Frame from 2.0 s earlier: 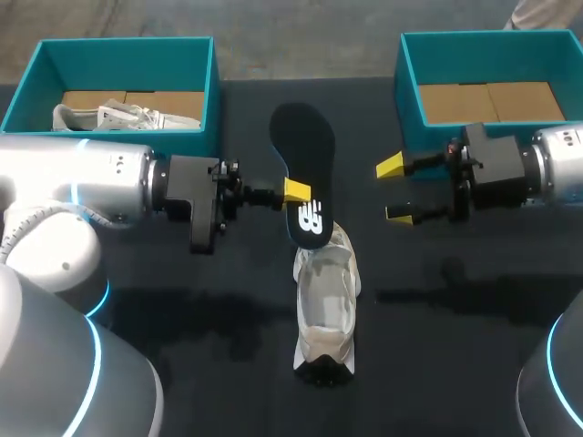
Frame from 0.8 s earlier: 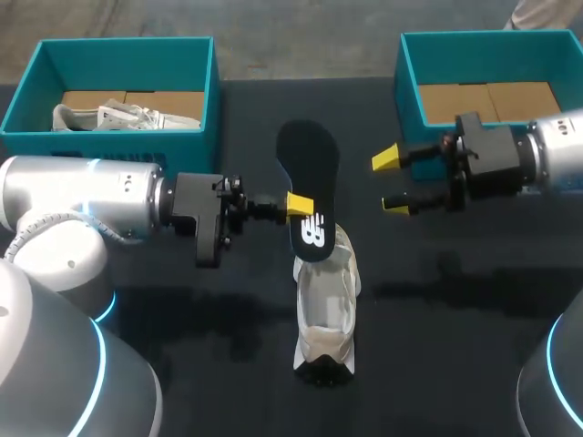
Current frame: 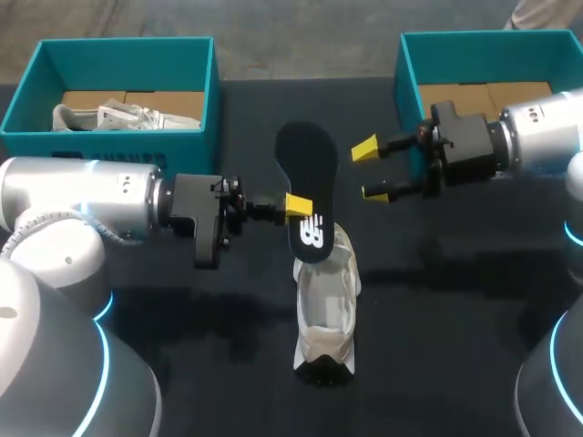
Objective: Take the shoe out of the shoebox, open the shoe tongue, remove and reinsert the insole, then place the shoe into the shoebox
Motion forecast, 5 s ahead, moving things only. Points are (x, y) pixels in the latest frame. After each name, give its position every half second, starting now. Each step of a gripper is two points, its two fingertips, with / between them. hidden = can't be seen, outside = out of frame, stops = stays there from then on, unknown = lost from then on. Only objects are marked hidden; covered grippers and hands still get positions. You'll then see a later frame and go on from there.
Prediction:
robot's right gripper: (352, 158)/(362, 191) (343, 154)/(359, 185) (329, 144)/(364, 170) (331, 151)/(366, 179) (326, 153)/(347, 186) (321, 160)/(333, 191) (320, 175)/(325, 193) (317, 180)/(321, 198) (313, 179)/(315, 186) (309, 179)/(310, 187) (309, 182)/(309, 184)

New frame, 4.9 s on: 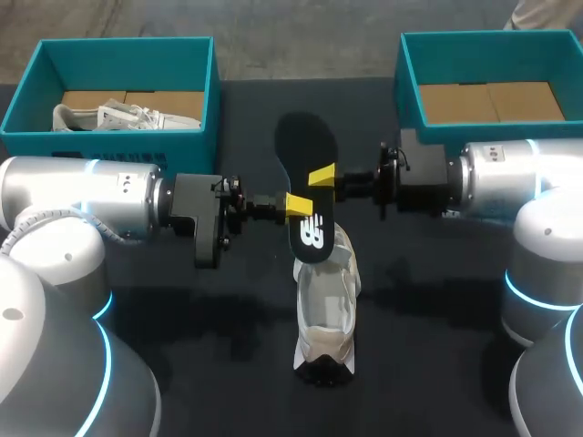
black insole with white logo: (308, 186) (307, 187) (315, 193) (318, 198) stops
robot's left gripper: (311, 210)/(311, 211) (312, 209)/(311, 214) (287, 199)/(281, 228) (254, 157)/(232, 195) (257, 103)/(222, 144) (286, 77)/(237, 113) (327, 81)/(266, 106) (365, 82)/(300, 93) (352, 97)/(289, 89) (317, 103)/(253, 104) (281, 103)/(217, 118)
robot's right gripper: (309, 182)/(309, 184) (308, 183)/(308, 185) (316, 191)/(316, 193) (321, 199)/(321, 201) stops

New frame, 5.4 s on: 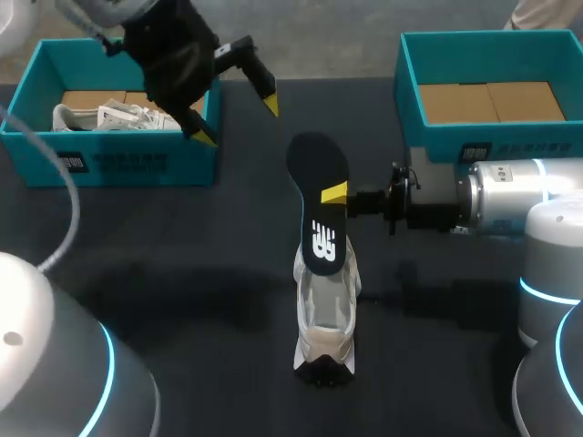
black insole with white logo: (321, 201) (321, 201) (321, 201) (317, 206) (312, 211) (309, 215) stops
robot's left gripper: (272, 113)/(218, 140) (269, 121)/(234, 158) (234, 137)/(224, 181) (228, 144)/(236, 190) (243, 159)/(250, 203) (268, 170)/(272, 208) (288, 187)/(291, 206) (293, 185)/(295, 201) (308, 186)/(308, 195) (311, 189)/(311, 194) (312, 189)/(312, 196)
robot's right gripper: (321, 199)/(322, 201) (322, 199)/(322, 201) (322, 199)/(322, 201) (321, 200)/(322, 201) (314, 207)/(314, 208) (308, 215)/(309, 216) stops

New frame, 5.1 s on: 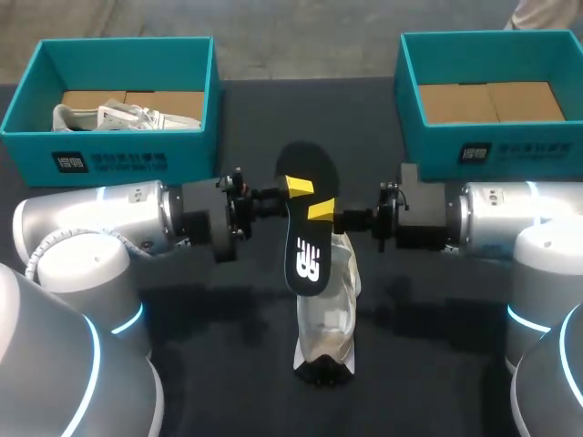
black insole with white logo: (308, 216) (299, 222) (291, 227) (282, 233) (275, 247) (266, 266) (258, 280) (261, 302) (266, 316) (271, 328) (275, 334)
robot's left gripper: (312, 189)/(312, 196) (312, 192)/(312, 195) (309, 192)/(309, 195) (289, 211)/(289, 214) (281, 216)/(280, 219) (278, 238)/(278, 241) (267, 253)/(267, 257) (281, 280)/(280, 284) (282, 284)/(282, 287) (291, 307)/(291, 311) (299, 316)/(299, 320)
robot's right gripper: (308, 215)/(308, 217) (308, 215)/(308, 217) (314, 205)/(318, 224) (342, 205)/(352, 233) (363, 207)/(371, 233) (368, 235)/(379, 235) (393, 250)/(392, 242) (399, 266)/(398, 239) (411, 288)/(405, 239) (417, 316)/(410, 264) (400, 329)/(396, 277)

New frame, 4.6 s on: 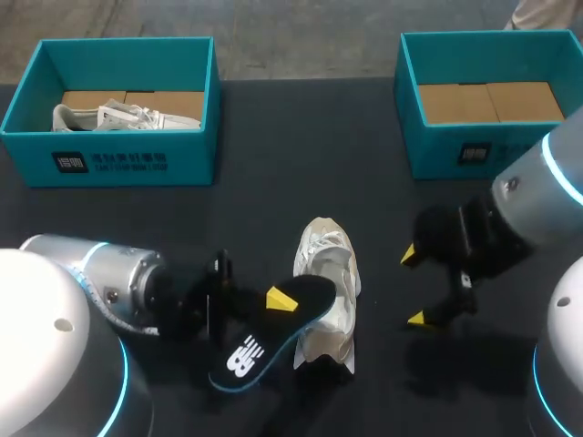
black insole with white logo: (272, 330) (276, 335) (277, 344) (276, 356) (278, 352) (282, 347) (287, 342) (297, 333) (304, 331) (313, 330) (322, 325)
robot's left gripper: (294, 310)/(294, 314) (299, 316)/(298, 320) (298, 324)/(298, 328) (295, 335)/(296, 339) (297, 332)/(297, 336) (304, 331)/(305, 335) (305, 326)/(305, 330) (314, 315)/(314, 319) (318, 320)/(317, 324) (329, 319)/(329, 323) (336, 310)/(336, 314)
robot's right gripper: (414, 320)/(408, 268) (398, 328)/(394, 277) (395, 338)/(394, 288) (384, 352)/(383, 303) (375, 353)/(376, 305) (374, 348)/(376, 300) stops

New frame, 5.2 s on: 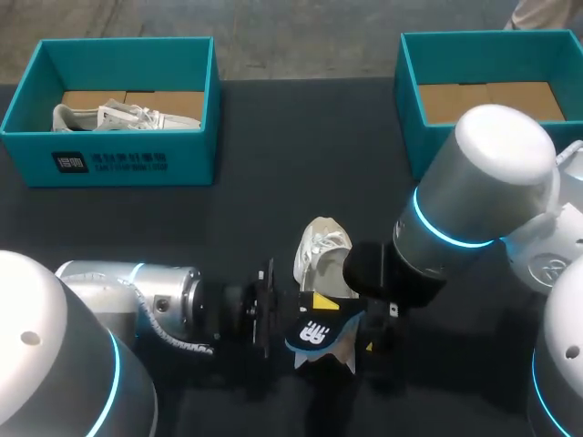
black insole with white logo: (324, 323) (327, 320) (332, 314) (324, 319) (318, 324) (313, 330) (308, 336) (305, 334) (307, 330) (312, 324) (314, 320)
robot's left gripper: (338, 310)/(338, 314) (336, 306)/(336, 310) (342, 302)/(342, 305) (339, 309)/(338, 312) (327, 312)/(327, 316) (325, 319)/(325, 323) (322, 324)/(322, 328) (316, 325)/(316, 329) (318, 321)/(318, 325) (321, 316)/(321, 320) (321, 314)/(321, 317)

